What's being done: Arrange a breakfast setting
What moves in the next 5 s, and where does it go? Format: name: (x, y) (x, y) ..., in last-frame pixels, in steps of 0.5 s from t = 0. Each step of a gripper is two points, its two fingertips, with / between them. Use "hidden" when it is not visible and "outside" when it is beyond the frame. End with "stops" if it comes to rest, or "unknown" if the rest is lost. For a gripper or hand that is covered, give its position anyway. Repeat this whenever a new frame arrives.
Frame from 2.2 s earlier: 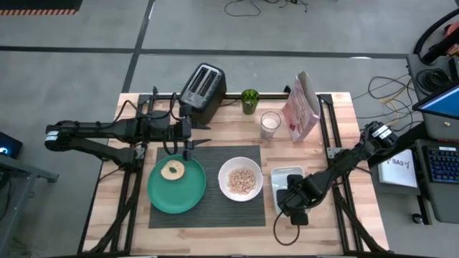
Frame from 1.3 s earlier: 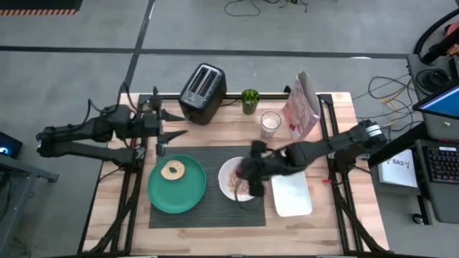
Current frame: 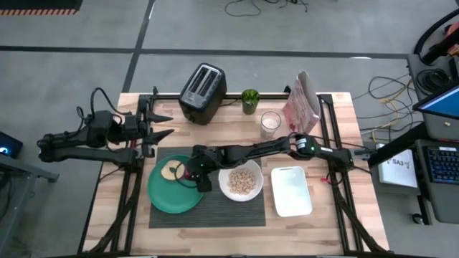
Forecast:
robot's left gripper: (174, 119)/(175, 129) (175, 119)/(176, 128) (180, 120)/(180, 130) (190, 123)/(191, 133) (197, 120)/(199, 129) (199, 118)/(201, 127) (191, 108)/(196, 116) stops
robot's right gripper: (186, 177)/(186, 165) (189, 177)/(186, 160) (199, 170)/(197, 154) (213, 150)/(216, 133) (232, 124)/(240, 110) (247, 108)/(253, 93) (244, 113)/(246, 99) (243, 110)/(245, 95) (246, 105)/(248, 92) (245, 100)/(246, 94) (246, 97)/(246, 96)

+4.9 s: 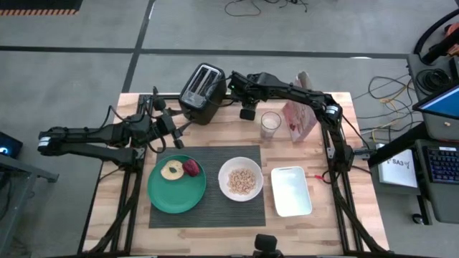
robot's left gripper: (191, 111)/(194, 119) (191, 111)/(194, 119) (191, 111)/(195, 119) (190, 115)/(194, 123) (185, 118)/(189, 126) (186, 119)/(189, 127) (186, 119)/(189, 127) (189, 125)/(191, 133) (185, 136)/(185, 144) stops
robot's right gripper: (246, 98)/(246, 96) (248, 91)/(248, 90) (251, 89)/(251, 88) (223, 139)/(223, 138) (212, 157)/(212, 156) (212, 158)/(212, 156) (211, 162)/(212, 155) (213, 166)/(213, 158) (220, 160)/(219, 152) (237, 145)/(238, 137) (263, 138)/(264, 130)

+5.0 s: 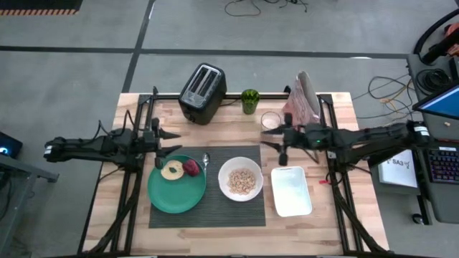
robot's right gripper: (263, 138)/(264, 130) (279, 136)/(280, 129) (288, 134)/(289, 129) (297, 131)/(298, 127) (303, 132)/(303, 128) (311, 136)/(311, 132) (302, 141)/(302, 137) (293, 147)/(294, 143) (292, 142)/(293, 139) stops

